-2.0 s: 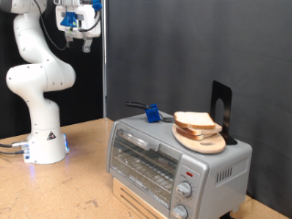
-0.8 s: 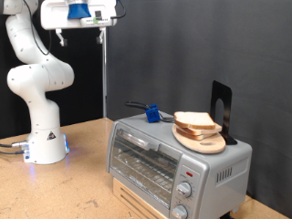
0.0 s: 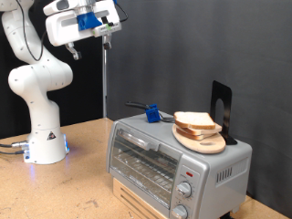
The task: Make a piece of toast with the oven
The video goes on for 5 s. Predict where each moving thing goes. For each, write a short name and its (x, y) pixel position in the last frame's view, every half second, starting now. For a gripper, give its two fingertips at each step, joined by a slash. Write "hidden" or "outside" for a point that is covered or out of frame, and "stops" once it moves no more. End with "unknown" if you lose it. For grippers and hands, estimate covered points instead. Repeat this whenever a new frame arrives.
glass toaster oven door: (142, 166) (142, 166) (142, 166) (142, 166) (142, 166) (142, 166) (142, 166) (139, 169) (128, 179) (118, 194) (112, 205)
gripper: (80, 58)/(105, 50) (87, 59)/(110, 45) (93, 78)/(117, 64) (98, 93)/(121, 80) (100, 111)/(123, 98) (104, 116)/(127, 102) (108, 137)/(130, 124) (103, 145)/(126, 133) (69, 157)/(96, 148) (43, 181)/(74, 175) (38, 204)/(70, 199)

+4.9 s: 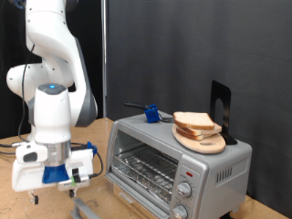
gripper: (39, 201)/(70, 195) (43, 206)/(74, 197) (52, 195)/(80, 182) (79, 166)/(102, 145) (92, 139)/(113, 118) (92, 140)/(112, 119) (116, 117)/(127, 93) (128, 97)/(134, 80) (138, 87)/(136, 72) (142, 69)/(137, 61) (138, 70)/(136, 62)

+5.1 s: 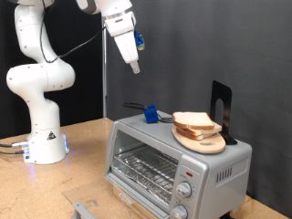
spatula with blue grip block: (153, 114) (153, 114) (153, 114) (153, 114) (153, 114) (153, 114) (153, 113) (154, 113) (154, 109) (153, 104) (154, 97)
gripper: (137, 71)/(136, 63) (139, 82)/(138, 75) (144, 94)/(143, 86) (147, 106)/(146, 98) (151, 114)/(149, 105) (152, 116)/(150, 107) (152, 118)/(150, 108) (152, 117)/(150, 111) (151, 117)/(151, 112) (151, 109)/(150, 104) (151, 103)/(150, 98)

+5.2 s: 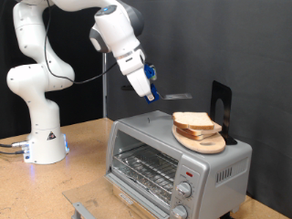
spatula with blue grip block: (154, 94) (143, 89) (130, 91) (112, 101) (109, 102) (114, 105) (126, 110) (135, 110) (140, 106) (142, 103) (143, 102)
gripper: (151, 98)/(151, 93) (136, 92)/(137, 87) (125, 95)/(127, 89) (103, 108)/(108, 102) (101, 107)/(105, 101) (105, 110)/(110, 103) (120, 116)/(124, 109) (129, 116)/(133, 109) (134, 112)/(137, 105) (135, 108)/(138, 101) (136, 107)/(140, 101)

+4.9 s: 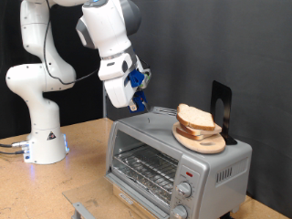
spatula with blue grip block: (142, 102) (146, 104) (152, 106) (158, 108) (164, 110) (167, 111) (167, 115) (168, 119) (173, 119) (173, 113) (164, 108)
slice of white bread: (195, 117) (200, 120) (201, 120) (202, 121) (203, 121) (204, 123) (205, 127) (208, 129) (215, 125) (216, 116) (205, 109)
gripper: (135, 108)/(139, 101) (138, 109)/(142, 102) (143, 115)/(148, 108) (151, 116)/(155, 110) (158, 114)/(161, 108) (161, 115)/(164, 109) (160, 121)/(164, 114) (162, 125)/(166, 119) (168, 125)/(171, 120) (169, 117)/(172, 112) (159, 111)/(162, 106)

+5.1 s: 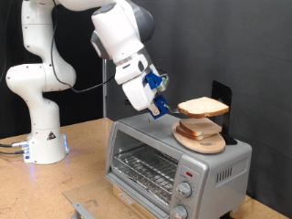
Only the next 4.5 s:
spatula with blue grip block: (162, 107) (136, 108) (112, 103) (95, 118) (77, 133) (64, 147) (65, 154) (71, 160) (92, 159) (109, 156)
slice of white bread: (203, 107) (174, 109) (149, 102) (131, 120) (113, 138) (99, 153) (100, 160) (106, 166) (128, 165) (144, 161)
gripper: (158, 112)/(160, 107) (130, 115)/(132, 108) (107, 110)/(109, 104) (93, 108)/(96, 103) (67, 129)/(73, 123) (56, 157)/(62, 149) (56, 166)/(62, 158) (63, 167)/(67, 159) (86, 166)/(88, 158) (104, 161)/(105, 154)

